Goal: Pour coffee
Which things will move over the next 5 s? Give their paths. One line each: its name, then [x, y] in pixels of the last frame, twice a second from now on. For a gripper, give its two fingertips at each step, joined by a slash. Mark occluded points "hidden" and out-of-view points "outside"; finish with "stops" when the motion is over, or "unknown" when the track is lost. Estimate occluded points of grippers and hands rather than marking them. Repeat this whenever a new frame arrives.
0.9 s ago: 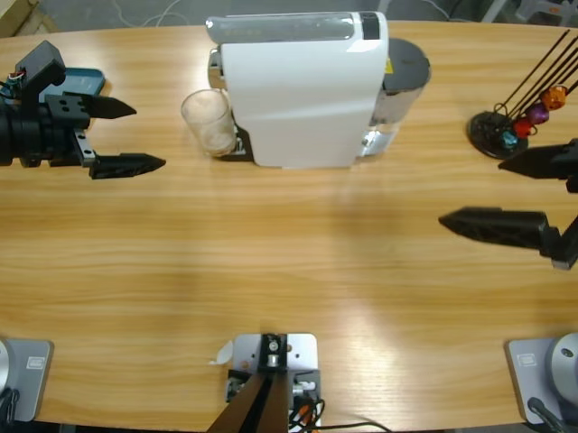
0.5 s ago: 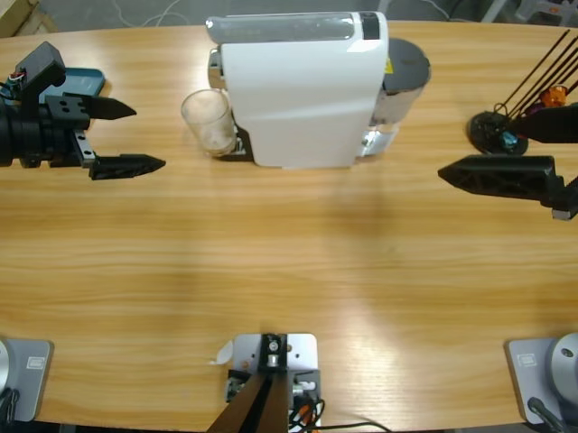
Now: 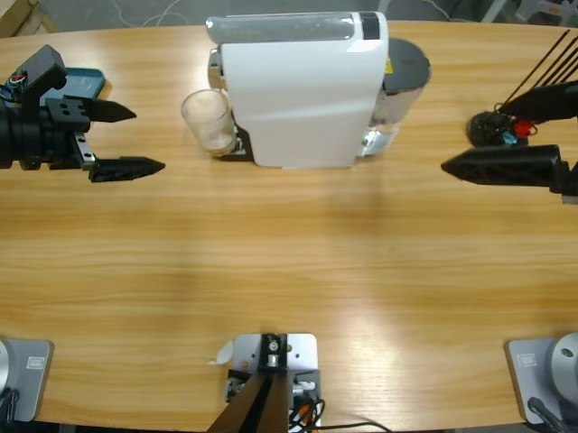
robot's left gripper: [115, 111]/[142, 165] [115, 111]/[142, 165] [115, 111]/[142, 165] [113, 110]/[141, 164] [111, 110]/[139, 163] [111, 109]/[139, 163] [135, 97]/[161, 151] [166, 91]/[191, 138] [183, 85]/[206, 129] [197, 94]/[210, 117] [204, 106]/[204, 106]
robot's right gripper: [481, 161]/[529, 109] [483, 128]/[533, 81] [482, 122]/[533, 78] [520, 75]/[571, 29] [542, 45]/outside [536, 51]/outside [503, 72]/[554, 26] [478, 81]/[531, 40] [474, 96]/[525, 53] [468, 105]/[518, 62] [463, 107]/[514, 64]

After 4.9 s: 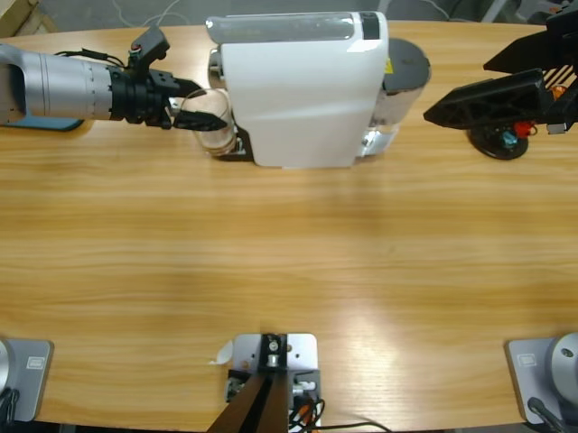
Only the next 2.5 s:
clear glass cup: [209, 121] [184, 104] [122, 95] [60, 87] [48, 85] [47, 86]
robot's left gripper: [204, 106]/[204, 106] [173, 84]/[173, 84] [34, 33]/[34, 33] [13, 61]/[13, 61] outside/[44, 72] outside/[9, 37]
robot's right gripper: [464, 108]/[514, 65] [462, 107]/[512, 65] [493, 119]/[540, 74] [524, 157]/[567, 107] [535, 166]/[576, 115] [551, 164]/outside

